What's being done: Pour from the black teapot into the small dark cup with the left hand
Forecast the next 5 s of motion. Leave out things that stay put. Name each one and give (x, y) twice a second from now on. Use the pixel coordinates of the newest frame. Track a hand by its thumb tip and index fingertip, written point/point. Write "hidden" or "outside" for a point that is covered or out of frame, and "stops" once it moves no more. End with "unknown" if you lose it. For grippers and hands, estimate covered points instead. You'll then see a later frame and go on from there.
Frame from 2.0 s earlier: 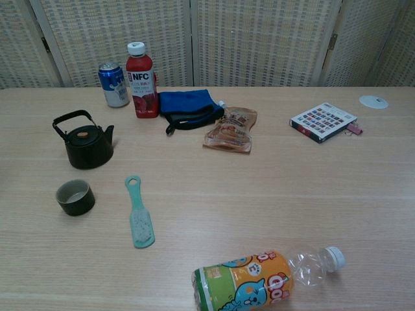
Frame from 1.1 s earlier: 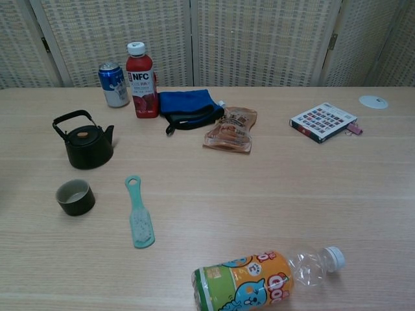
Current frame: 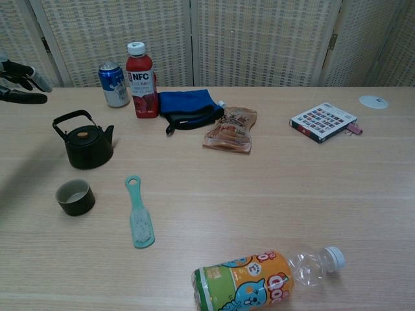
black teapot: (88, 144) (88, 144) (88, 144) (88, 144) (95, 148) (97, 150) (97, 153) (97, 154) (97, 154) (97, 154) (96, 148)
left robot hand: (46, 99)/(50, 90) (65, 85)/(60, 97) (68, 97)/(54, 111) (85, 110)/(69, 124) (97, 101)/(83, 123) (98, 91)/(89, 118) (94, 96)/(89, 118) (106, 116)/(109, 114) (105, 149)/(117, 108) (100, 159)/(114, 111) (82, 157)/(101, 108)

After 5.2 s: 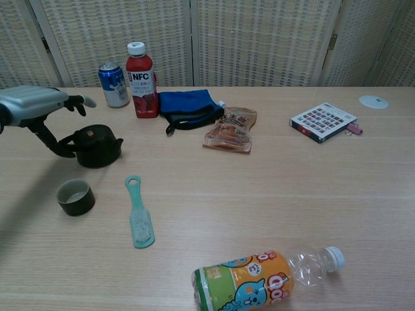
left robot hand: (74, 155)/(95, 106) (68, 150)/(92, 103) (64, 154)/(89, 113) (66, 162)/(86, 129) (71, 169)/(88, 136) (74, 172)/(89, 137) (76, 175)/(91, 138) (88, 166)/(88, 140) (100, 154)/(86, 149) (101, 154)/(82, 162) (103, 154)/(73, 165)

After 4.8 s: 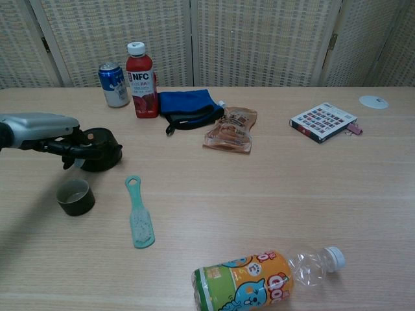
black teapot: (97, 149) (97, 152) (91, 159) (81, 151) (71, 136) (65, 126) (52, 125) (38, 135) (32, 149) (32, 158) (30, 158)
left robot hand: (102, 155)/(78, 166) (104, 153)/(67, 165) (111, 135)/(67, 142) (106, 122)/(61, 126) (97, 100)/(54, 107) (89, 90)/(47, 95) (77, 89)/(36, 93) (66, 102)/(27, 104) (61, 120)/(26, 120) (61, 134)/(28, 131) (59, 141)/(26, 136)

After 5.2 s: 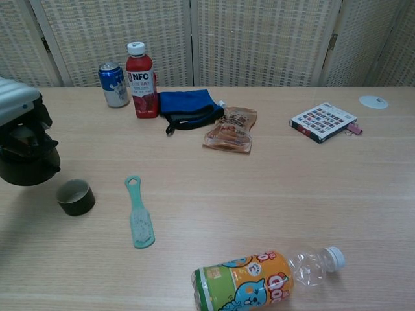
black teapot: (29, 156) (28, 159) (29, 155) (27, 152) (25, 150) (25, 150) (26, 151) (31, 152) (43, 145) (54, 134) (52, 133)
left robot hand: (58, 143)/(25, 136) (60, 151)/(27, 143) (62, 150)/(29, 142) (60, 147)/(27, 139) (59, 145)/(25, 138) (58, 145)/(25, 137) (60, 145)/(26, 138) (63, 140)/(29, 133) (66, 121)/(29, 115) (64, 83)/(25, 93) (59, 65)/(26, 96)

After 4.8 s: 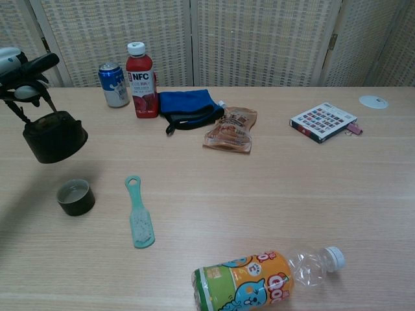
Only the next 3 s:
black teapot: (53, 132) (51, 135) (56, 142) (59, 148) (55, 152) stops
left robot hand: (58, 58)/(25, 93) (62, 74)/(27, 102) (69, 87)/(34, 112) (73, 99)/(40, 122) (72, 103)/(46, 128) (59, 96)/(51, 115) (18, 91)/(18, 88)

